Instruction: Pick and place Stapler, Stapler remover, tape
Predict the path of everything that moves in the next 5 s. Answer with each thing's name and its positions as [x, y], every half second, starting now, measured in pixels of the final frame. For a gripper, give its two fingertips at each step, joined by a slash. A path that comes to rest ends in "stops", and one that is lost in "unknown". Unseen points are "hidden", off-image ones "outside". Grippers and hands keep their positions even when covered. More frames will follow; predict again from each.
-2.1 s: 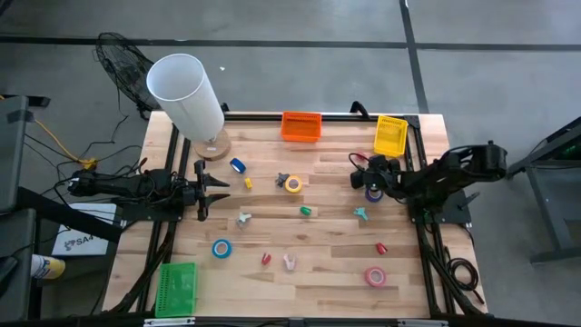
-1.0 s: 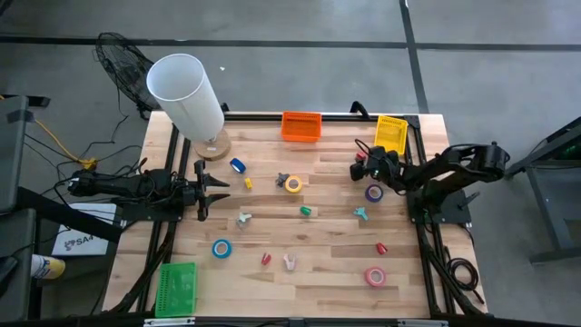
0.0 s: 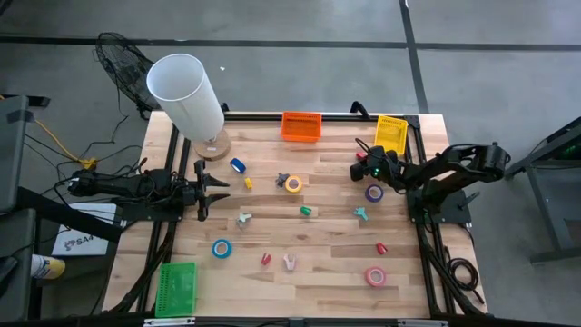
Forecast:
small red stapler: [360, 155] [357, 155] [354, 149] [369, 137] [384, 135] hidden hidden hidden hidden hidden [393, 148]
robot's right gripper: [359, 158]/[363, 157] [356, 157]/[359, 156] [353, 150]/[355, 149] [372, 136]/[375, 136] [387, 141]/[390, 142] [391, 142]/[396, 142] [387, 141]/[395, 142] [366, 140]/[372, 137] [360, 149]/[366, 144] [371, 170]/[376, 164] [370, 195]/[374, 188]

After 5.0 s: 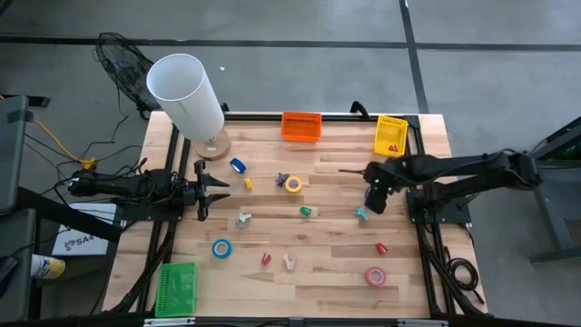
purple tape roll: [374, 193] hidden hidden hidden hidden hidden [320, 132] [313, 125] stops
robot's right gripper: [370, 195]/[374, 188] [372, 201]/[376, 194] [366, 200]/[371, 194] [366, 200]/[371, 196] [366, 198]/[368, 197] [341, 176]/[342, 174] [313, 136]/[314, 135] [305, 130]/[306, 129] stops

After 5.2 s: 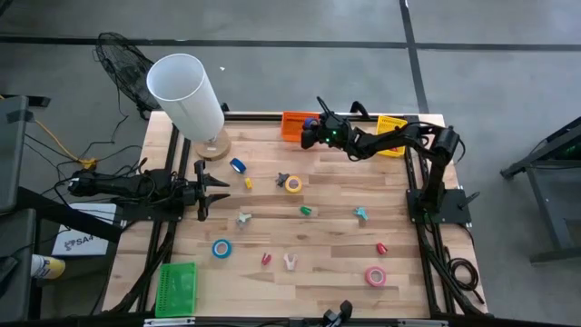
purple tape roll: [311, 125] [311, 125] [309, 122] hidden hidden [291, 127] stops
robot's right gripper: [303, 126]/[306, 125] [302, 127]/[308, 124] [301, 125]/[308, 122] [298, 122]/[306, 118] [305, 128]/[313, 123] [336, 149]/[343, 142] [351, 179]/[356, 170] [370, 217]/[375, 207] [381, 236]/[389, 228] [378, 242]/[385, 236] [381, 249]/[389, 242]

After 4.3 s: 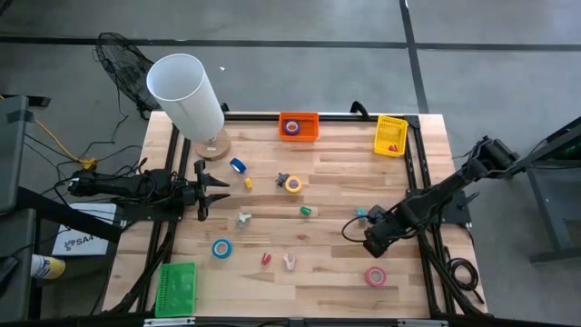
robot's right gripper: [379, 242]/[387, 235] [378, 245]/[385, 239] [381, 251]/[389, 245] [384, 250]/[388, 247] [382, 241]/[385, 238] [372, 198]/[375, 196] [383, 151]/[386, 150] [388, 134]/[391, 133] [389, 137]/[392, 137] [387, 140]/[393, 140] [383, 141]/[393, 141]

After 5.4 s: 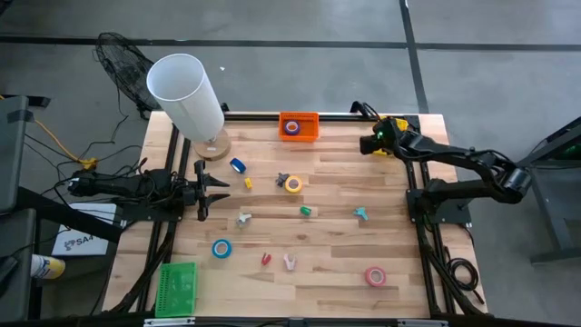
teal staple remover: [360, 213] [360, 213] [360, 213] hidden hidden [360, 213] [360, 213] [359, 213] [353, 212] [340, 210] [330, 206]
robot's right gripper: [373, 139]/[382, 138] [364, 148]/[373, 144] [364, 181]/[371, 175] [365, 201]/[371, 194] [366, 214]/[372, 207] [362, 220]/[368, 213] [360, 220]/[365, 213] [363, 217]/[364, 216] [352, 216]/[353, 215] [340, 212]/[341, 210] [331, 209]/[331, 208]

